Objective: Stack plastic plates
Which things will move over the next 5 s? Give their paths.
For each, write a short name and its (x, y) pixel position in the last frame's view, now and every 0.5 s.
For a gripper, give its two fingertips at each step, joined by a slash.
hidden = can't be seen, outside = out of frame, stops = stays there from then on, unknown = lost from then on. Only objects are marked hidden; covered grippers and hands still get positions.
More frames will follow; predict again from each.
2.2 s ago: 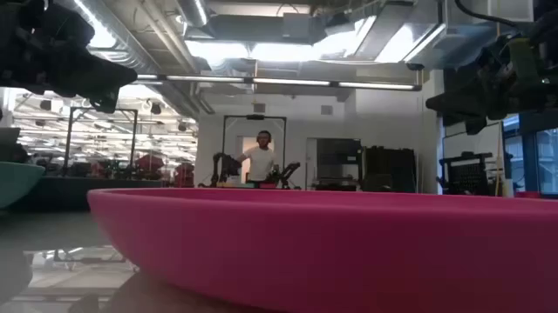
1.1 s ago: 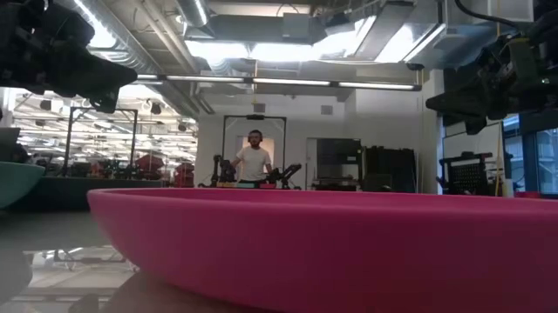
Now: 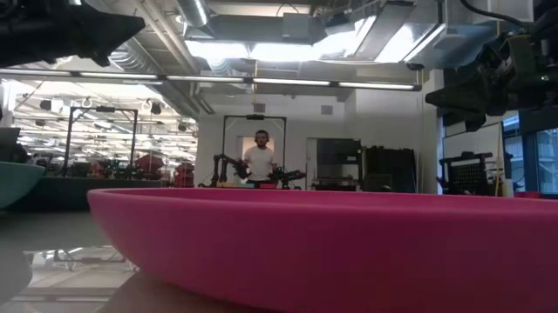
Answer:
robot's left gripper: (144, 24)/(144, 23) (153, 59)/(153, 58) (153, 65)/(154, 62) (153, 67)/(154, 61) (153, 68)/(154, 64) (154, 73)/(155, 69) (149, 46)/(150, 41) (146, 31)/(146, 25) (147, 35)/(147, 29) (147, 36)/(147, 29) (148, 42)/(148, 33)
robot's right gripper: (426, 99)/(425, 100) (411, 80)/(411, 80) (361, 85)/(361, 85) (303, 112)/(303, 112) (243, 118)/(244, 118) (208, 129)/(215, 130) (206, 130)/(215, 132) (194, 159)/(202, 158) (170, 161)/(177, 159) (110, 122)/(128, 134) (76, 89)/(104, 113)

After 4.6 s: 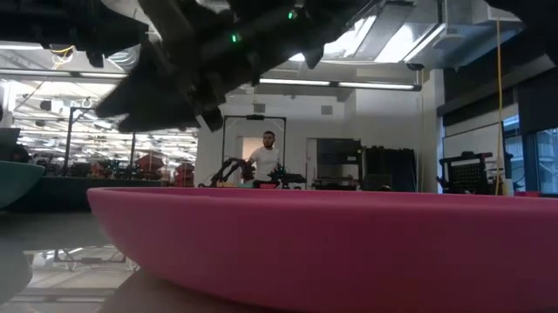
teal green plate: (13, 183) (13, 183) (13, 183) (19, 190) (42, 191) (51, 175) (61, 158) (83, 135) (106, 110) (128, 109) (176, 136)
pink plate: (342, 247) (342, 247) (342, 247) (342, 247) (342, 247) (354, 247) (366, 247) stops
robot's left gripper: (147, 36)/(147, 29) (150, 44)/(150, 36) (156, 55)/(157, 47) (156, 65)/(157, 57) (156, 63)/(156, 55) (156, 63)/(156, 55) (156, 61)/(156, 53) (157, 31)/(156, 21) (156, 22)/(155, 14) (157, 29)/(156, 21) (157, 28)/(155, 20)
robot's right gripper: (95, 111)/(117, 126) (67, 84)/(97, 109) (9, 126)/(53, 148) (51, 188)/(91, 197) (52, 194)/(91, 202) (78, 194)/(81, 194) (67, 114)/(67, 114) (120, 84)/(120, 84) (172, 85)/(172, 85) (195, 96)/(195, 96) (226, 127)/(226, 127)

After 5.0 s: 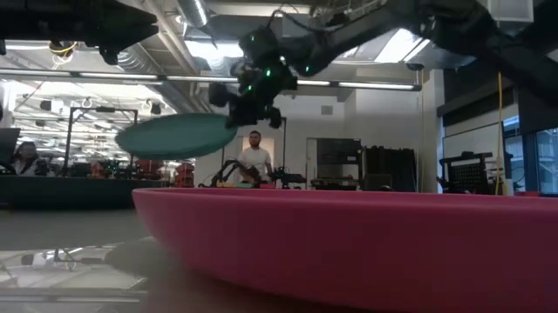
teal green plate: (176, 136) (164, 169) (167, 174) (170, 183) stops
dark green plate: (74, 193) (74, 193) (74, 193) (74, 193) (74, 193) (74, 193) (74, 193) (74, 193) (74, 193) (74, 193) (116, 188)
robot's left gripper: (157, 28)/(155, 20) (157, 29)/(156, 21) (157, 29)/(156, 21) (157, 31)/(155, 23) (166, 50)/(162, 41) (160, 57)/(154, 49) (157, 66)/(151, 60) (170, 87)/(165, 82) (124, 154)/(114, 153) (101, 188)/(90, 190) (103, 186)/(102, 186)
robot's right gripper: (226, 127)/(226, 127) (219, 160)/(219, 160) (218, 162)/(221, 163) (210, 161)/(219, 163) (196, 106)/(204, 106) (199, 89)/(205, 89) (245, 105)/(248, 104) (307, 94)/(307, 97) (325, 87)/(320, 90) (320, 86)/(318, 89) (318, 83)/(316, 86)

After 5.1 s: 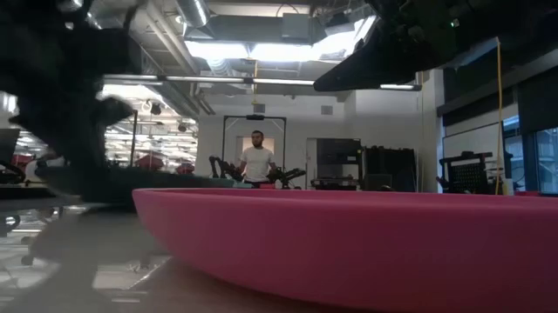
dark green plate: (126, 187) (142, 173) (157, 159) (166, 155) (168, 168) (170, 180) stops
pink plate: (366, 247) (366, 247) (366, 247) (366, 247) (366, 247) (366, 247) (366, 247) (366, 247) (325, 247) (275, 204) (226, 134)
robot's left gripper: (110, 174)/(109, 174) (140, 120)/(140, 120) (163, 128)/(163, 128) (175, 163)/(175, 164) (172, 169)/(173, 172) (222, 122)/(223, 117) (246, 145)/(247, 136) (275, 185)/(279, 183) (271, 209)/(271, 210) (259, 174)/(259, 175) (192, 104)/(192, 104)
robot's right gripper: (318, 85)/(315, 88) (314, 88)/(313, 90) (314, 87)/(313, 89) (315, 88)/(313, 90) (315, 88)/(313, 90) (315, 87)/(313, 90) (312, 80)/(311, 83) (312, 97)/(311, 98) (308, 100)/(307, 101) (309, 103)/(309, 103) (310, 104)/(312, 103)

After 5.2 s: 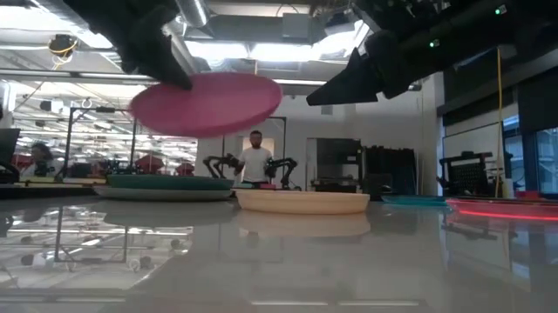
pink plate: (206, 105) (182, 130) (171, 147) (169, 159) (167, 170) (167, 175) stops
peach plate: (303, 202) (303, 202) (303, 202) (303, 202) (303, 202) (303, 202) (303, 202) (303, 202) (292, 201) (266, 198) (243, 157)
robot's left gripper: (188, 85)/(188, 85) (156, 98)/(157, 98) (143, 130)/(144, 130) (144, 123)/(152, 126) (198, 103)/(200, 97) (236, 113)/(233, 106) (261, 149)/(257, 145) (271, 173)/(268, 173) (262, 200)/(258, 204) (260, 199)/(260, 200) (241, 144)/(240, 144)

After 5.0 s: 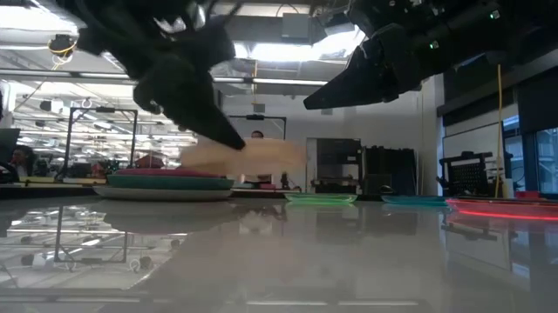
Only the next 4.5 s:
peach plate: (243, 157) (184, 141) (166, 158) (164, 171) hidden hidden hidden hidden hidden hidden
robot's left gripper: (241, 144)/(240, 144) (193, 121)/(193, 122) (180, 149)/(181, 149) (184, 157)/(187, 159) (204, 83)/(203, 78) (193, 81)/(189, 74) (192, 98)/(189, 93) stops
robot's right gripper: (305, 106)/(306, 107) (303, 102)/(304, 103) (302, 100)/(304, 102) (302, 99)/(304, 101) (303, 103)/(305, 103) (303, 109)/(308, 105) (312, 148)/(317, 146) (320, 176)/(324, 174) (326, 200)/(330, 195) (327, 204)/(329, 201)

